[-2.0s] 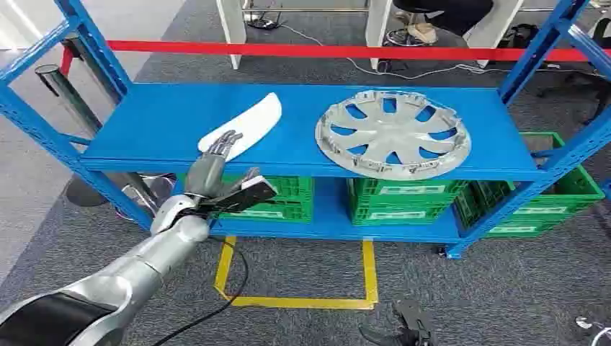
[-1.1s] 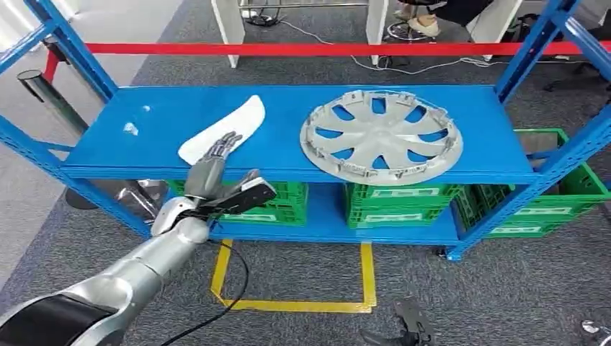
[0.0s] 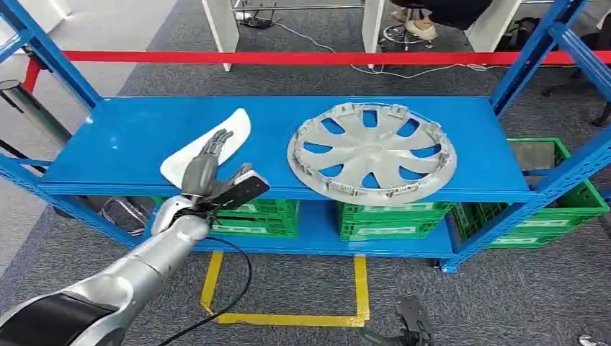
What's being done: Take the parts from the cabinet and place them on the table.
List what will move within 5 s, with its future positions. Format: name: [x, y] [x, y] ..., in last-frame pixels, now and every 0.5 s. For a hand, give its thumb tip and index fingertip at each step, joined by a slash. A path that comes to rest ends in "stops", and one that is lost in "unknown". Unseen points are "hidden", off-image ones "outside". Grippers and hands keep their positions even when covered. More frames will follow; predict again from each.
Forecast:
white curved plastic part: [207, 150] [215, 146] [215, 146] [215, 146] [215, 146] [215, 146] [215, 147] [216, 149] [208, 136] [194, 88] [134, 64]
left robot hand: [249, 165]/[233, 132] [248, 179]/[222, 131] [243, 190]/[246, 145] [235, 194]/[249, 150] [223, 193]/[239, 149] [216, 197]/[232, 153] [208, 198]/[222, 157] [200, 188]/[204, 161] [200, 170]/[197, 152] [195, 136]/[172, 123] [155, 119]/[118, 114]

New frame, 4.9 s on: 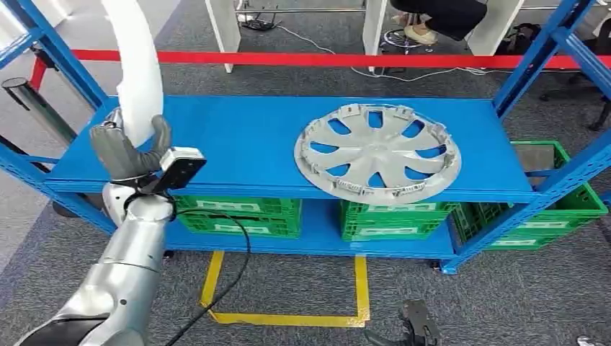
white curved plastic part: [138, 63] [116, 68] [114, 67] [111, 66] [111, 66] [111, 66] [110, 66] [111, 66] [131, 67] [151, 75] [125, 80]
left robot hand: [158, 119]/[121, 113] [147, 119]/[106, 118] [145, 119]/[102, 118] [142, 117]/[99, 117] [142, 118]/[99, 117] [141, 120]/[98, 118] [140, 120]/[97, 118] [140, 119]/[98, 118] [156, 122]/[115, 119] [171, 133]/[131, 128] [153, 144]/[109, 142]
right robot hand: [366, 333]/[412, 337] [366, 333]/[412, 337] [366, 333]/[412, 337] [361, 332]/[409, 336] [361, 332]/[409, 336] [362, 332]/[409, 336] [363, 330]/[409, 335] [365, 327]/[411, 333] [370, 320]/[417, 327] [375, 312]/[422, 319] [373, 311]/[421, 319]

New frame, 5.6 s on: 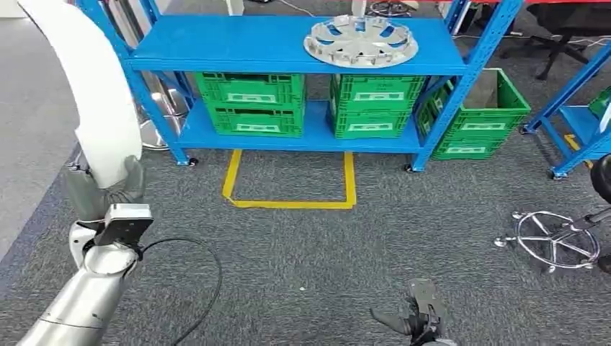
white curved plastic part: [94, 86] [71, 91] [59, 89] [53, 87] [50, 87] [47, 86] [44, 86] [39, 89] [34, 92] [24, 99] hidden
left robot hand: [131, 158]/[83, 160] [111, 159]/[62, 162] [101, 154]/[50, 159] [96, 151]/[44, 156] [93, 150]/[40, 155] [90, 147]/[36, 153] [87, 145]/[32, 151] [81, 147]/[26, 152] [74, 148]/[19, 153] [65, 154]/[10, 158] outside
right robot hand: [370, 311]/[420, 318] [372, 309]/[422, 317] [373, 309]/[423, 317] [373, 309]/[423, 317] [373, 311]/[422, 318] [371, 312]/[420, 319] [370, 314]/[418, 319] [370, 315]/[417, 320] [370, 316]/[417, 320] [363, 315]/[410, 317] [336, 314]/[385, 313]

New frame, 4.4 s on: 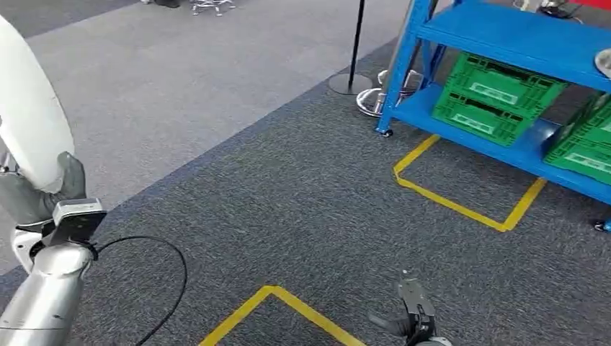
white curved plastic part: [24, 99] hidden hidden hidden [2, 146] [2, 149] hidden [2, 147] hidden hidden hidden
left robot hand: [65, 154]/[10, 158] outside outside outside [2, 166]/[0, 172] [1, 165]/[0, 172] [0, 163]/[0, 171] stops
right robot hand: [368, 315]/[415, 318] [341, 314]/[390, 314] [328, 314]/[378, 312] [338, 315]/[388, 316] [348, 317]/[397, 320] [354, 317]/[403, 321] stops

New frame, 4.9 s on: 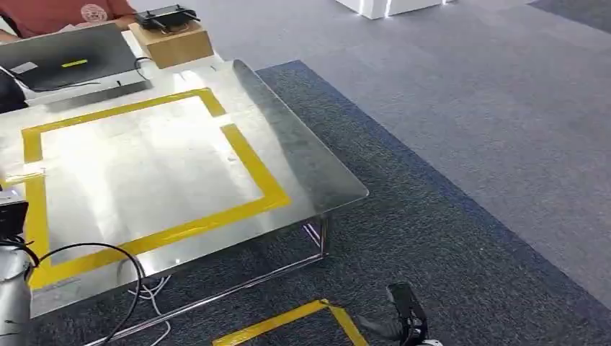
white curved plastic part: hidden hidden hidden hidden hidden [2, 153] [23, 164] [50, 170] [78, 168] [96, 167] [112, 169]
left robot hand: [0, 160]/[0, 166] [0, 157]/[0, 164] [0, 155]/[0, 162] [0, 154]/[0, 161] [0, 155]/[0, 161] [0, 194]/[0, 184] [22, 204]/[17, 190] [47, 210]/[42, 194] [73, 208]/[71, 192] [89, 206]/[85, 184] [103, 205]/[91, 167]
right robot hand: [358, 319]/[406, 323] [356, 320]/[405, 323] [356, 320]/[405, 323] [357, 323]/[406, 326] [357, 325]/[407, 329] [362, 331]/[412, 335] [363, 331]/[414, 335] [363, 332]/[414, 335] [363, 332]/[413, 335] [366, 331]/[415, 336] [374, 330]/[418, 337]

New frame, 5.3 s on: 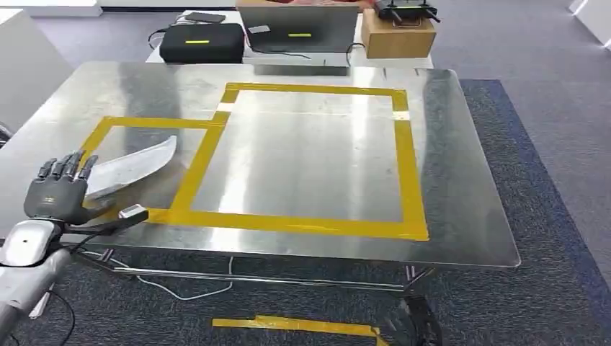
white curved plastic part: [122, 171] [122, 171] [122, 171] [122, 171] [127, 164] [133, 147] [139, 131] [148, 114] [164, 94] [170, 81] [178, 68]
left robot hand: [112, 205]/[95, 157] [106, 189]/[66, 136] [97, 173]/[32, 120] [78, 167]/[0, 124] [72, 172]/[0, 129] [64, 176]/[0, 136] [56, 181]/[0, 144] [44, 187]/[0, 153] [28, 199]/[0, 168] [23, 203]/[0, 172] [21, 203]/[0, 173]
right robot hand: [378, 330]/[420, 338] [381, 338]/[422, 342] [384, 345]/[424, 345] stops

